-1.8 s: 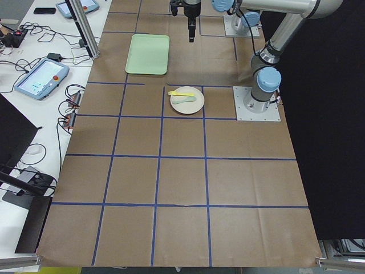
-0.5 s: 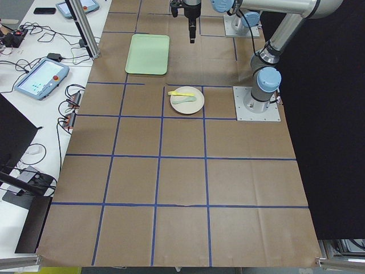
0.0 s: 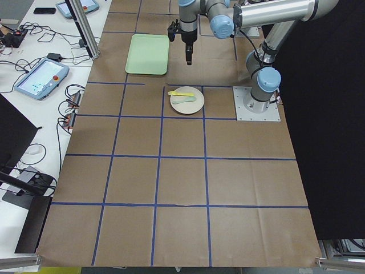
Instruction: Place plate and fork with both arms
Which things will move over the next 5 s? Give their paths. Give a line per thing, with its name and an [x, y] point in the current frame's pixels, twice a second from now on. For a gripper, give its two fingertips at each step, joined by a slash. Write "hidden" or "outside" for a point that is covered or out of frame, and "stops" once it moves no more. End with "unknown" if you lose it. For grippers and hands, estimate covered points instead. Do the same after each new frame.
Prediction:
round cream plate: [187, 100] [187, 100] [187, 100] [187, 100] [187, 100] [187, 100] [184, 98] [179, 91] [173, 83] hidden hidden
robot's left gripper: [190, 61]/[191, 50] [189, 84]/[190, 71] [184, 106]/[186, 92] [181, 118]/[183, 103] [181, 120]/[182, 107] [182, 115]/[182, 112] [182, 113]/[182, 112] [178, 108]/[178, 107] [163, 87]/[163, 86] [148, 71]/[149, 70] [144, 64]/[144, 63]

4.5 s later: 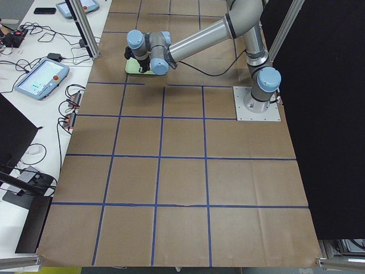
robot's left gripper: [148, 70]/[148, 70] [144, 64]/[144, 63] [140, 61]/[140, 61] [139, 63]/[139, 62] [136, 64]/[139, 61] [137, 60]/[145, 50] [154, 47]/[162, 35] [183, 39]/[187, 27] [195, 43]/[197, 32] [196, 46]/[197, 35] [194, 46]/[194, 35]
robot's right gripper: outside outside outside outside outside outside outside outside outside [165, 7]/outside [152, 21]/[153, 13]

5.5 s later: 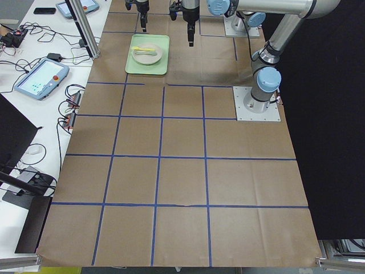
robot's right gripper: [145, 32]/[146, 24] [143, 38]/[144, 31] [144, 45]/[144, 39] [145, 47]/[145, 43] [145, 49]/[145, 46] [146, 51]/[146, 48] [146, 52]/[146, 49] [146, 52]/[146, 49] [146, 52]/[146, 50] [145, 51]/[145, 49] [144, 46]/[145, 44]

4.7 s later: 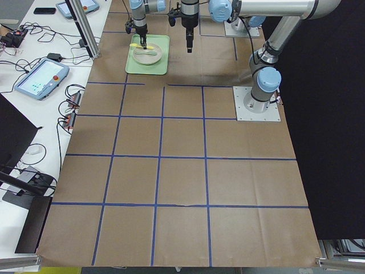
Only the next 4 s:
yellow fork: [141, 46] [144, 43] [146, 41] [148, 38] [148, 39] stops
robot's right gripper: [145, 50]/[145, 48] [145, 43]/[146, 41] [151, 38]/[152, 36] [151, 41]/[151, 40] [150, 42]/[151, 40] [149, 41]/[151, 34] [153, 29]/[154, 21] [166, 10]/[167, 2] outside

